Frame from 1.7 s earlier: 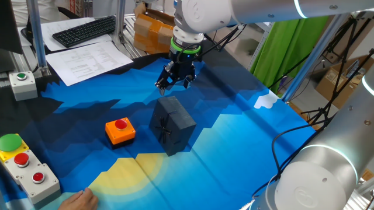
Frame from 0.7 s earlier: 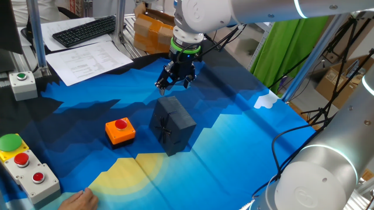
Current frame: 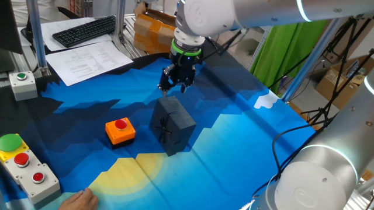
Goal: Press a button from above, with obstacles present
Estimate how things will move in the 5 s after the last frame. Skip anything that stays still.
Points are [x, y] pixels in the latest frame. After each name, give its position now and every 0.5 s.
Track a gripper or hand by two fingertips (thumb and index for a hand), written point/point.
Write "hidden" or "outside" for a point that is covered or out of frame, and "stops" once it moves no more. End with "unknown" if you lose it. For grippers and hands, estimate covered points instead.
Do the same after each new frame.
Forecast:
human hand (foreground) on the left: [81, 191]/[88, 188] [81, 191]/[88, 188] [81, 191]/[88, 188] [81, 191]/[88, 188] [81, 191]/[88, 188] [81, 191]/[89, 188] [100, 163]/[111, 154] [140, 111]/[157, 94] [155, 93]/[172, 76] [124, 106]/[139, 91] [84, 136]/[99, 125]
gripper: [163, 95]/[182, 92] [169, 96]/[175, 96] [172, 97]/[172, 97] [172, 100]/[172, 100] [175, 98]/[175, 98] [183, 98]/[183, 98] [181, 102]/[181, 102] [182, 99]/[182, 99] [180, 92]/[180, 92] [169, 88]/[169, 88] [154, 92]/[154, 92]

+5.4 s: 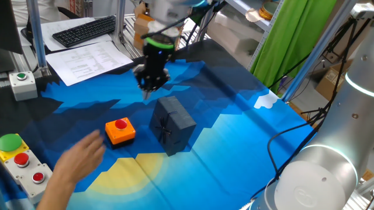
human hand (foreground) on the left: [80, 143]/[98, 131] [98, 98]/[124, 83] [104, 79]/[130, 75] [101, 79]/[130, 74] [99, 79]/[129, 74] [97, 99]/[123, 95] [95, 153]/[109, 148] [94, 127]/[112, 118] [91, 108]/[111, 97] [79, 147]/[89, 142] [71, 194]/[79, 188]
gripper: [144, 99]/[144, 99] [132, 108]/[132, 108] [129, 113]/[129, 113] [129, 112]/[129, 112] [129, 112]/[129, 112] [128, 112]/[128, 112] [128, 112]/[128, 112] [122, 115]/[122, 115] [120, 117]/[120, 117] [120, 123]/[120, 123] [120, 124]/[120, 124]

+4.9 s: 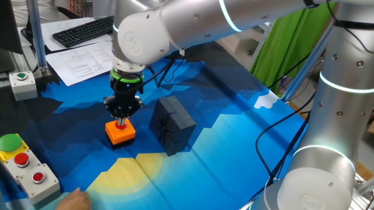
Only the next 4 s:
human hand (foreground) on the left: [71, 194]/[79, 188] [71, 194]/[79, 189] [71, 194]/[79, 189] [71, 193]/[79, 188] [69, 187]/[78, 184] [64, 196]/[73, 195] [64, 197]/[75, 196] [53, 198]/[64, 199] [46, 199]/[57, 200]
human hand (background) on the right: outside outside outside outside outside outside [48, 7]/[48, 13] [69, 16]/[72, 21] [81, 22]/[87, 26]
gripper: [120, 124]/[120, 124] [120, 123]/[120, 123] [121, 121]/[121, 121] [123, 110]/[123, 110] [129, 102]/[129, 102] [132, 98]/[132, 98] [139, 92]/[139, 92] [148, 90]/[148, 90] [148, 92]/[148, 92]

